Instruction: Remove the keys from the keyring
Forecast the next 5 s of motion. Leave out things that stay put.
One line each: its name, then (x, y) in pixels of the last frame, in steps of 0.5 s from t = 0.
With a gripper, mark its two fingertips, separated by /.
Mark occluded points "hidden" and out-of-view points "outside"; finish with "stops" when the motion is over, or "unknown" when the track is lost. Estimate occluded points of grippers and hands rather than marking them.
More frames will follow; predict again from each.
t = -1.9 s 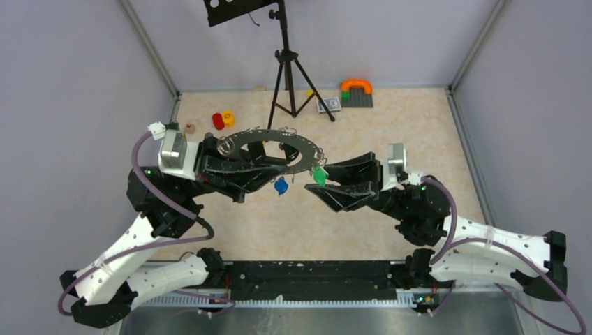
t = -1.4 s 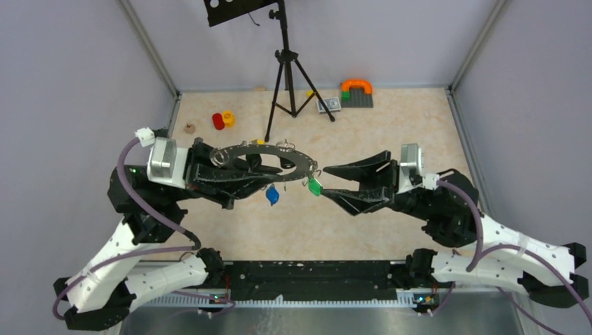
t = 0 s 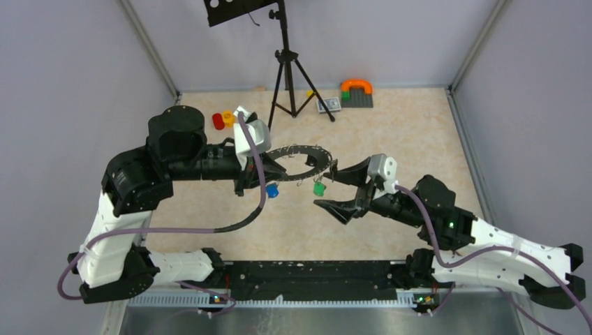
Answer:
green-tagged key: (319, 189) (321, 183) (323, 185) (325, 190) (324, 192) (325, 192) (325, 191) (321, 189) (332, 196) (318, 198) (320, 198)
robot's right gripper: (315, 199)/(323, 176) (312, 182)/(320, 166) (316, 178)/(318, 174) (323, 184)/(324, 182) (316, 186)/(316, 184) (318, 185)/(318, 185) (326, 186)/(326, 185) (336, 190)/(344, 165) (320, 178)/(329, 158) (334, 170)/(335, 167) (339, 169)/(343, 162)

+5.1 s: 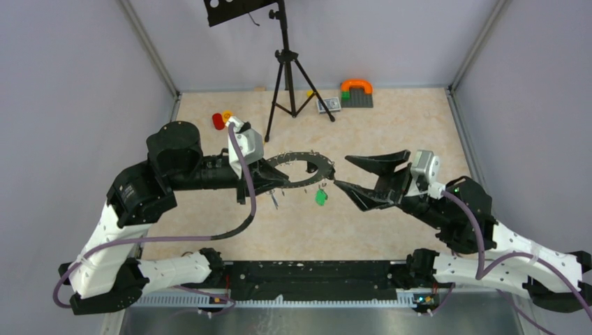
large metal keyring disc: (299, 169) (298, 171) (296, 173) (297, 175) (297, 175) (299, 174) (311, 178) (327, 180) (346, 179) (312, 184) (327, 176)
green-tagged key: (321, 197) (322, 195) (324, 200) (324, 202) (323, 200) (323, 196) (333, 195) (347, 203) (364, 206) (339, 204) (351, 186)
blue-tagged key: (274, 199) (273, 201) (273, 200) (272, 203) (272, 202) (273, 202) (282, 210) (308, 206) (354, 202) (301, 214) hidden
black-tagged key: (312, 167) (311, 170) (311, 170) (312, 173) (312, 173) (312, 172) (318, 168) (318, 173) (329, 169) (291, 178) hidden
robot's left gripper: (291, 179)/(291, 181) (291, 181)/(291, 182) (290, 183)/(290, 184) (289, 185)/(289, 186) (289, 185)/(289, 186) (289, 184)/(290, 186) (292, 188)/(292, 193) (293, 186)/(294, 205) (294, 168)/(298, 203) (316, 162)/(318, 188) (316, 154)/(322, 178)
robot's right gripper: (335, 180)/(344, 159) (324, 183)/(331, 165) (325, 180)/(326, 176) (332, 175)/(332, 175) (344, 165)/(344, 165) (352, 162)/(352, 162) (353, 155)/(353, 155) (349, 157)/(349, 157) (343, 161)/(343, 161) (330, 161)/(330, 161) (325, 153)/(325, 153)

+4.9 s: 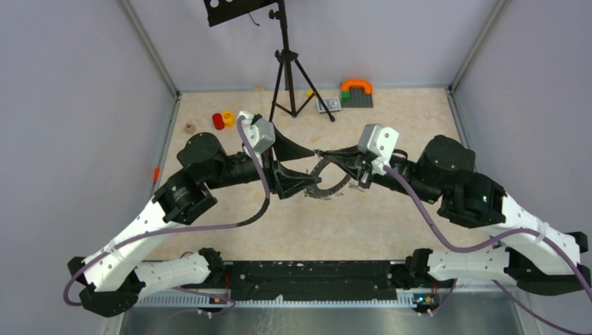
large metal keyring disc: (330, 176) (301, 173) (314, 169) (328, 165) (331, 169) (328, 173) (321, 171) (317, 168) (317, 169) (311, 168) (294, 154)
green-tagged key: (355, 186) (323, 183) (339, 182) (355, 182) (343, 189) (320, 198) hidden hidden hidden hidden hidden
blue-tagged key: hidden (285, 200) hidden hidden hidden (335, 193) (324, 194) hidden hidden (302, 193) (287, 152)
robot's left gripper: (316, 154)/(322, 178) (302, 151)/(313, 176) (300, 155)/(311, 184) (311, 144)/(323, 171) (321, 146)/(333, 171) (321, 145)/(331, 162) (326, 151)/(330, 158) (329, 157)/(330, 158) (323, 160)/(324, 161) (313, 168)/(313, 168) (299, 161)/(299, 162)
robot's right gripper: (325, 154)/(325, 154) (326, 148)/(326, 148) (337, 147)/(337, 147) (336, 149)/(336, 149) (334, 150)/(334, 150) (333, 150)/(333, 150) (332, 153)/(332, 153) (332, 153)/(332, 153) (334, 159)/(334, 159) (325, 179)/(325, 179) (311, 180)/(311, 180)

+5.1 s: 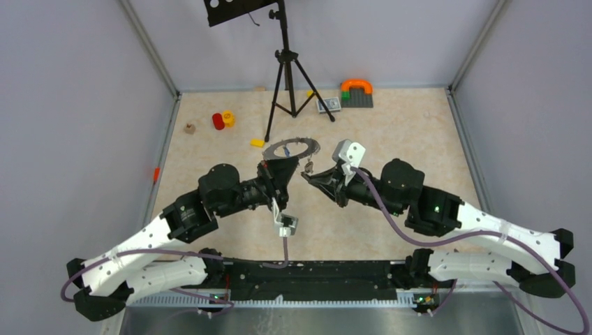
large metal keyring disc: (291, 150) (274, 141) (286, 155) (287, 159) (290, 161) (292, 162) (292, 161) (292, 164) (295, 174) (305, 196) (311, 213)
green-tagged key: hidden hidden hidden hidden hidden hidden hidden hidden hidden (277, 207) (295, 237)
blue-tagged key: (287, 152) (282, 160) (299, 188) (286, 186) (286, 185) (289, 186) (287, 183) (288, 192) (286, 190) hidden (322, 232)
black-tagged key: (308, 167) (297, 155) (297, 153) (300, 157) hidden hidden hidden hidden hidden (317, 194) (319, 197)
robot's left gripper: (297, 159)/(297, 159) (283, 144)/(283, 144) (284, 147)/(284, 147) (286, 151)/(286, 151) (288, 153)/(288, 153) (289, 155)/(289, 155) (289, 157)/(289, 157) (289, 157)/(289, 157) (288, 161)/(290, 172) (292, 169)/(301, 207) (310, 176)/(316, 215)
robot's right gripper: (309, 181)/(310, 180) (303, 192)/(309, 180) (299, 182)/(306, 171) (295, 178)/(302, 165) (287, 171)/(296, 158) (286, 166)/(293, 157) (288, 162)/(296, 154) (290, 158)/(291, 158) (292, 163)/(292, 163) (309, 182)/(309, 182) (316, 202)/(316, 202)

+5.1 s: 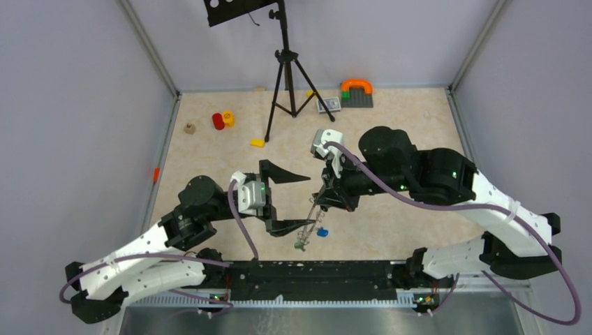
large metal keyring disc: (313, 217) (316, 213) (317, 208) (311, 196) (310, 188) (315, 184) (319, 187) (321, 187) (328, 199) (325, 211) (326, 213)
green-tagged key: (300, 245) (320, 244) (321, 238) (301, 221) (291, 202) (291, 192) (290, 193) (292, 195) (302, 217) (313, 237) (346, 229)
blue-tagged key: (322, 232) (320, 233) (326, 225) (309, 216) (306, 202) (317, 200) (318, 210) (318, 202) (330, 219) (320, 232) (330, 229)
black-tagged key: (320, 198) (315, 197) (318, 190) (318, 183) hidden hidden (334, 189) (334, 187) hidden (332, 198) hidden
robot's left gripper: (312, 181)/(316, 219) (302, 182)/(308, 221) (299, 177)/(308, 213) (289, 172)/(301, 208) (289, 171)/(301, 207) (289, 171)/(301, 207) (288, 171)/(300, 207) (285, 169)/(298, 204) (296, 174)/(305, 212) (313, 178)/(318, 215) (318, 184)/(321, 212)
robot's right gripper: (316, 200)/(316, 200) (322, 199)/(322, 199) (316, 186)/(316, 186) (317, 175)/(317, 175) (319, 171)/(319, 171) (320, 170)/(320, 170) (318, 169)/(318, 169) (327, 175)/(327, 175) (331, 187)/(331, 187) (330, 192)/(330, 192) (329, 197)/(329, 197)

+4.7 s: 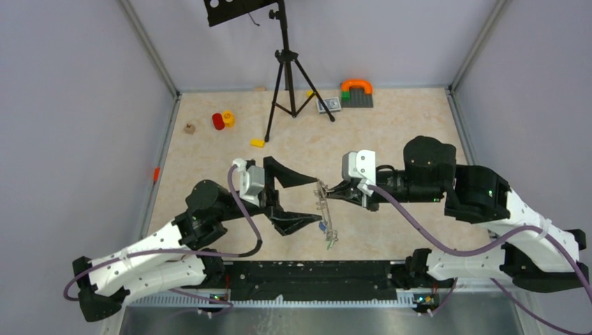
large metal keyring disc: (326, 213) (327, 213) (321, 216) (322, 212) (323, 207) (323, 213) (319, 210) (315, 211) (314, 213) stops
green-tagged key: (331, 242) (360, 217) (350, 219) (337, 228) (324, 238) (319, 246) (315, 242) (316, 244) stops
blue-tagged key: (322, 227) (337, 231) (321, 240) (323, 234) (326, 228) (324, 236) (314, 232) (312, 235) (317, 234) (313, 235) (305, 233)
robot's left gripper: (318, 182)/(322, 216) (320, 188)/(322, 214) (323, 190)/(324, 217) (314, 184)/(317, 216) (314, 184)/(318, 213) (321, 183)/(325, 209) (322, 192)/(323, 199) (320, 197)/(320, 197) (314, 195)/(314, 195) stops
robot's right gripper: (328, 194)/(328, 194) (327, 196)/(327, 196) (326, 195)/(326, 195) (323, 189)/(323, 189) (323, 189)/(323, 189) (324, 195)/(324, 195) (322, 196)/(322, 196) (324, 197)/(324, 197) (323, 206)/(323, 206) stops

